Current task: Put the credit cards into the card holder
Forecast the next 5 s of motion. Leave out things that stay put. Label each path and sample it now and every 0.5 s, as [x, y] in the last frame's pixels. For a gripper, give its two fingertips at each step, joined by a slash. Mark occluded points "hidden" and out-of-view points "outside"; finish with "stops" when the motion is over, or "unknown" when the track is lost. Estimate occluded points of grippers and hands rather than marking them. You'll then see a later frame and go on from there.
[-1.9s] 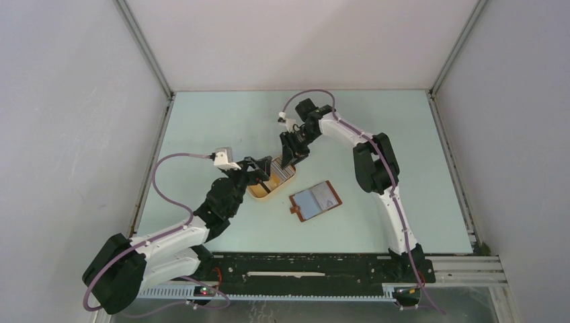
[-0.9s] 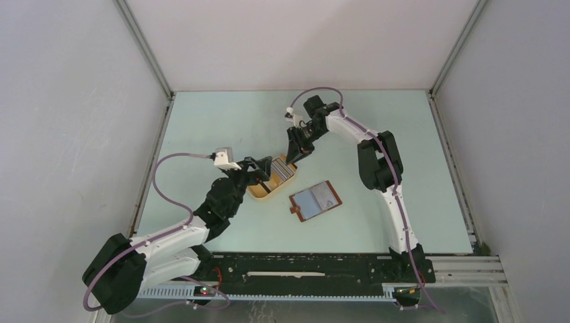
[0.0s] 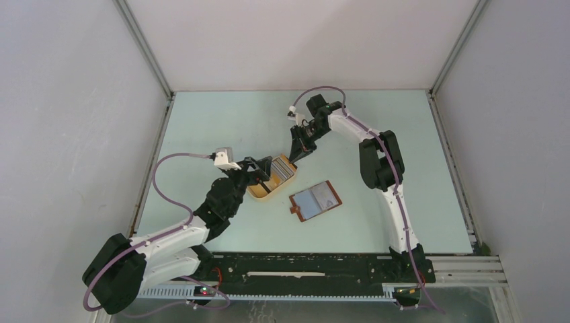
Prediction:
black credit card: [289, 163] [289, 163] [289, 163] [289, 161] [290, 159] [291, 158] [292, 158] [302, 165] [309, 174] [309, 177] [306, 179]
robot's left gripper: [250, 159]/[269, 156] [250, 159]/[269, 156] [250, 159]/[269, 156] [250, 159]/[269, 156] [250, 159]/[269, 156] [250, 159]/[269, 156] [250, 159]/[269, 156] [251, 160]/[270, 160] [267, 177]/[278, 181] [288, 188]/[295, 188] [299, 180]/[302, 179]
robot's right gripper: [291, 161]/[291, 161] [292, 161]/[292, 161] [291, 162]/[291, 162] [292, 159]/[292, 159] [293, 154]/[293, 154] [295, 152]/[295, 152] [297, 151]/[297, 151] [307, 156]/[307, 156] [318, 173]/[318, 173] [315, 172]/[315, 172] [312, 174]/[312, 174]

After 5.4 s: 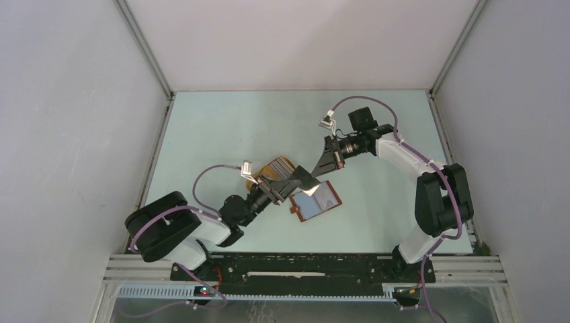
black credit card: [305, 180] [303, 187] [304, 198] [302, 197] [299, 194] [300, 197] [302, 203] [305, 204] stops
robot's left gripper: [300, 180]/[300, 180] [296, 189]/[296, 189] [302, 198]/[302, 198] [303, 200]/[303, 200] [297, 192]/[297, 192] [292, 197]/[292, 197] [296, 203]/[296, 203] [303, 203]/[303, 203] stops
robot's right gripper: [311, 175]/[311, 175] [327, 179]/[329, 172] [330, 183]/[335, 177] [325, 182]/[333, 177] [314, 177]/[321, 172] [316, 191]/[320, 188] [321, 194]/[325, 188] [326, 188]/[328, 181] stops

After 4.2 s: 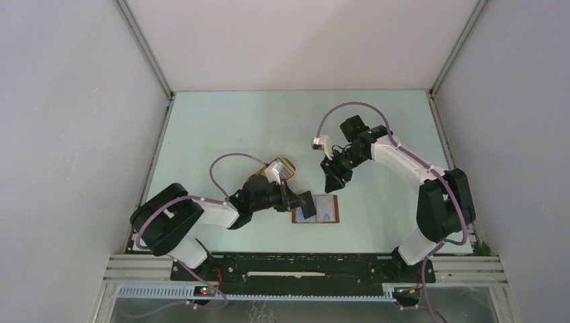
black credit card: [307, 204] [308, 206] [309, 207] [313, 206] [314, 205] [315, 205] [317, 207] [317, 208] [318, 210] stops
robot's left gripper: [305, 202]/[305, 202] [306, 204]/[306, 204] [306, 205]/[306, 205] [311, 204]/[311, 204] [312, 201]/[312, 201] [312, 203]/[312, 203] [313, 206]/[313, 206] [314, 207]/[314, 207] [315, 208]/[315, 208] [316, 210]/[316, 210] [314, 213]/[314, 213]
robot's right gripper: [326, 191]/[328, 185] [326, 191]/[328, 185] [326, 191]/[328, 185] [326, 192]/[328, 186] [335, 194]/[340, 190] [335, 197]/[340, 193] [334, 198]/[339, 194] [334, 199]/[338, 195] [333, 199]/[338, 195] stops

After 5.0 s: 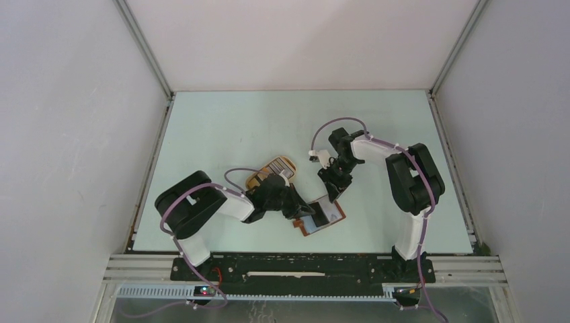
black credit card: [318, 214] [318, 214] [317, 214] [318, 215] [315, 217] [312, 219] [303, 217] [289, 209] [275, 203] [270, 205] [269, 207]
robot's left gripper: [314, 212]/[314, 212] [312, 214]/[312, 214] [313, 213]/[313, 213] [315, 214]/[315, 214] [313, 217]/[313, 217] [309, 216]/[309, 216] [303, 213]/[303, 213] [288, 206]/[288, 206] [269, 203]/[269, 203] stops
robot's right gripper: [331, 201]/[335, 198] [330, 202]/[334, 198] [330, 202]/[333, 199] [330, 202]/[333, 199] [328, 203]/[332, 200] [328, 203]/[331, 200] [327, 202]/[331, 197] [317, 180]/[322, 168] [290, 165]/[296, 158] [289, 165]/[293, 161] [287, 166]/[291, 162]

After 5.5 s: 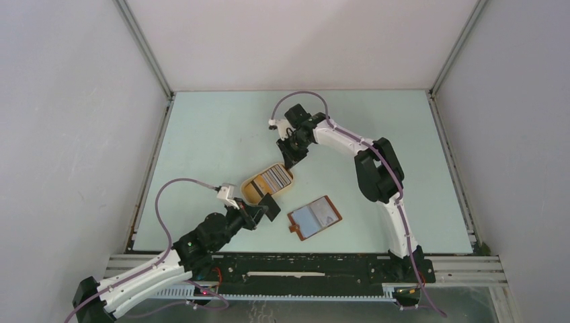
tan oval card tray: [267, 183] [275, 180] [295, 167] [313, 156] stops
black credit card: [269, 207] [270, 206] [274, 206] [278, 206] [293, 210] [307, 216] stops
robot's left gripper: [266, 206]/[266, 206] [266, 205]/[266, 205] [270, 203]/[270, 203] [276, 206]/[276, 206] [289, 207]/[289, 207] [304, 214]/[304, 214] [308, 213]/[308, 213] [306, 213]/[306, 213] [305, 215]/[305, 215] stops
robot's right gripper: [288, 168]/[289, 167] [295, 162]/[295, 162] [332, 151]/[332, 151] [339, 142]/[341, 142] [333, 157]/[345, 144] [333, 188]/[337, 172] [328, 202]/[330, 187] [332, 209]/[334, 195] stops

